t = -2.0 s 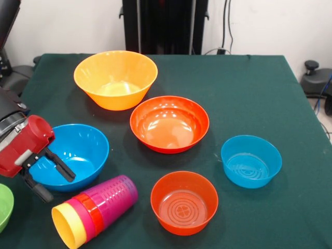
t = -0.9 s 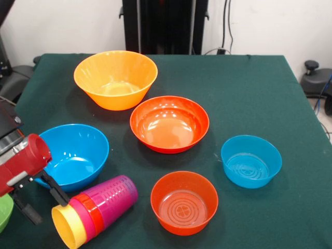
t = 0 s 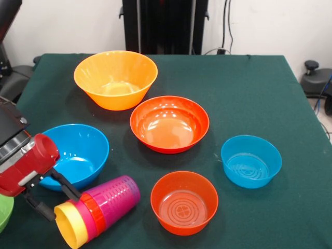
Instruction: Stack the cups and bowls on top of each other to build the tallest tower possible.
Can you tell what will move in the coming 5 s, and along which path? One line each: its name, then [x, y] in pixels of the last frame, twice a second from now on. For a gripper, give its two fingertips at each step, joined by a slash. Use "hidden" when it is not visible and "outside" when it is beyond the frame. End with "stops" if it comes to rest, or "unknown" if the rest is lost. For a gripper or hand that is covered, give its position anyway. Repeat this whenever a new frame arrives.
stack of colourful cups: [97, 210] [98, 211] [101, 210] [105, 208] [113, 202] [128, 196] [133, 196] [123, 209] [123, 213] [123, 215] [113, 216]
large blue bowl: [67, 157] [67, 157] [67, 157] [67, 157] [69, 152] [70, 149] stops
small translucent orange bowl: [184, 203] [184, 203] [184, 203] [184, 203] [191, 206] [201, 210] [205, 211] stops
gripper: [79, 202]/[60, 216] [81, 196]/[63, 211] [89, 197]/[73, 212] [95, 196]/[79, 211] [119, 181]/[105, 196] [149, 164]/[136, 181] [157, 158]/[144, 175] [145, 177]/[129, 194] [137, 196]/[121, 210] [134, 202]/[129, 207] [130, 202]/[124, 206]

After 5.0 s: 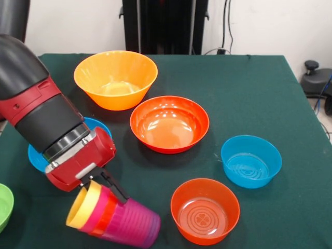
stack of colourful cups: [113, 216] [86, 219] [83, 209] [86, 201] [92, 195] [101, 188] [114, 174] [120, 154] [118, 150] [118, 152] [117, 160]
large blue bowl: [70, 149] [70, 149] [70, 149] [70, 148] [71, 145] [71, 145] [71, 145] [71, 145] [65, 142] stops
gripper: [128, 202]/[122, 206] [107, 206]/[101, 210] [103, 194]/[100, 196] [108, 184]/[105, 186] [113, 179]/[110, 181] [123, 172]/[120, 174] [135, 161]/[132, 162] [141, 142]/[138, 143] [138, 136]/[135, 137] [140, 141]/[137, 142] [141, 156]/[138, 156]

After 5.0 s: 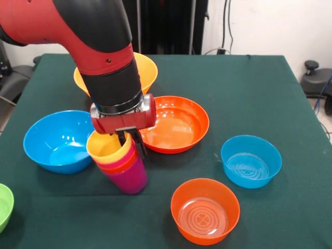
stack of colourful cups: [117, 160] [113, 165] [109, 164] [110, 164] [111, 163] [113, 163] [115, 162] [115, 162] [112, 161] stops
gripper: [141, 156]/[138, 156] [135, 168]/[132, 168] [131, 167]/[127, 167] [132, 166]/[129, 166] [133, 165]/[130, 165] [135, 167]/[132, 167] [137, 167]/[134, 167] [141, 167]/[133, 166] [143, 169]/[121, 167] [138, 167]/[116, 165] [140, 163]/[118, 161]

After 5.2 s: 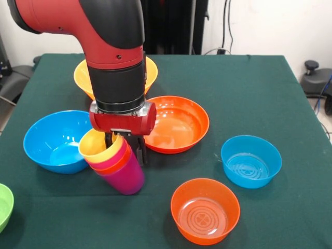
stack of colourful cups: [112, 160] [113, 161] [116, 160] [125, 160] [131, 159] stops
gripper: [141, 164]/[119, 162] [144, 167]/[123, 165] [150, 167]/[129, 164] [161, 163]/[140, 162] [164, 160]/[143, 159] [158, 154]/[136, 152] [152, 140]/[129, 138] [157, 121]/[134, 119] [130, 103]/[106, 100] [49, 113]/[25, 108] [4, 128]/outside

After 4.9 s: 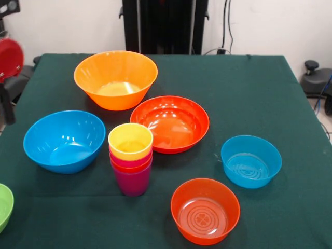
green bowl: [3, 207] [3, 207] [3, 207] [3, 207] [3, 207] [3, 207] [6, 205] [10, 203] [6, 204] [3, 204] [1, 203]
gripper: [8, 123]/outside [8, 158]/outside [40, 182]/[22, 176] [56, 187]/[37, 182] [46, 188]/[27, 184] [31, 198]/[11, 193] [44, 209]/[25, 206] [49, 211]/[30, 208] [34, 208]/[15, 205] [27, 207]/[8, 204] [9, 206]/[8, 206]

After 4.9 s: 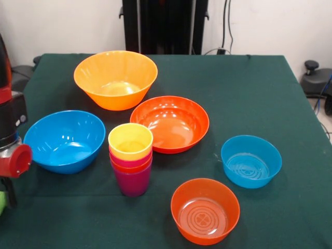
green bowl: [1, 203] hidden [1, 207] [4, 199] [5, 190] [5, 174] [3, 149] [6, 120] [17, 90] [18, 67] [18, 60]
gripper: [12, 206]/[9, 206] [2, 205]/[2, 205] [6, 203]/[6, 203] [20, 192]/[20, 192] [23, 183]/[23, 183] [25, 168]/[25, 168] [18, 141]/[18, 141] [25, 111]/[25, 111] [48, 80]/[48, 80] [45, 56]/[45, 56] [54, 54]/[54, 54]

